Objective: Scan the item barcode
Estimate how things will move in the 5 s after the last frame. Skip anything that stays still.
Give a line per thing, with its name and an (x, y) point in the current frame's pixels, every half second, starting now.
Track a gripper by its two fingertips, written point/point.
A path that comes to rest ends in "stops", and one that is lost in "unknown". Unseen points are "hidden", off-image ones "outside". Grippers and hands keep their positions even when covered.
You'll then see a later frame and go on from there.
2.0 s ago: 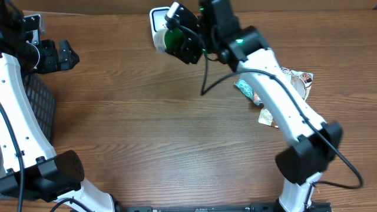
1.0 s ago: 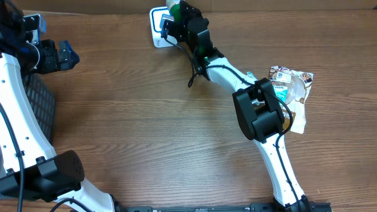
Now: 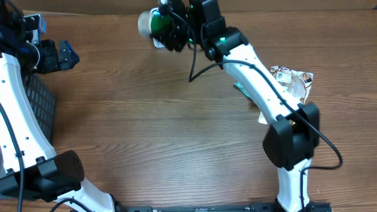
green-lidded jar: (154, 24) (206, 103) (248, 92) (256, 88) stops
brown and cream pouch: (287, 99) (287, 99) (293, 100) (301, 102) stops
crinkled teal packet: (249, 88) (249, 88) (257, 85) (265, 82) stops
orange tissue pack: hidden hidden (270, 91) (282, 88) stops
teal tissue pack: (278, 96) (278, 96) (284, 96) (294, 97) stops
robot's right gripper: (154, 41)/(164, 27) (207, 106)/(218, 96) (247, 92)/(265, 87) (246, 72)/(275, 66) (265, 68)/(302, 58) (270, 47)/(310, 37) (267, 100)/(305, 89) (257, 121)/(291, 109) (249, 129)/(279, 116) stops

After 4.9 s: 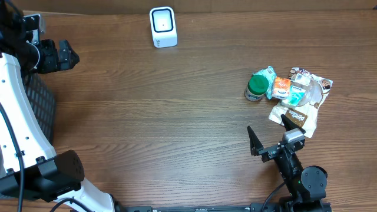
robot's left gripper: (36, 66)/(73, 59) (70, 57)/(112, 61) (71, 66)/(120, 77) (83, 54)/(129, 68) (103, 102)/(140, 114) (104, 120)/(136, 129) stops

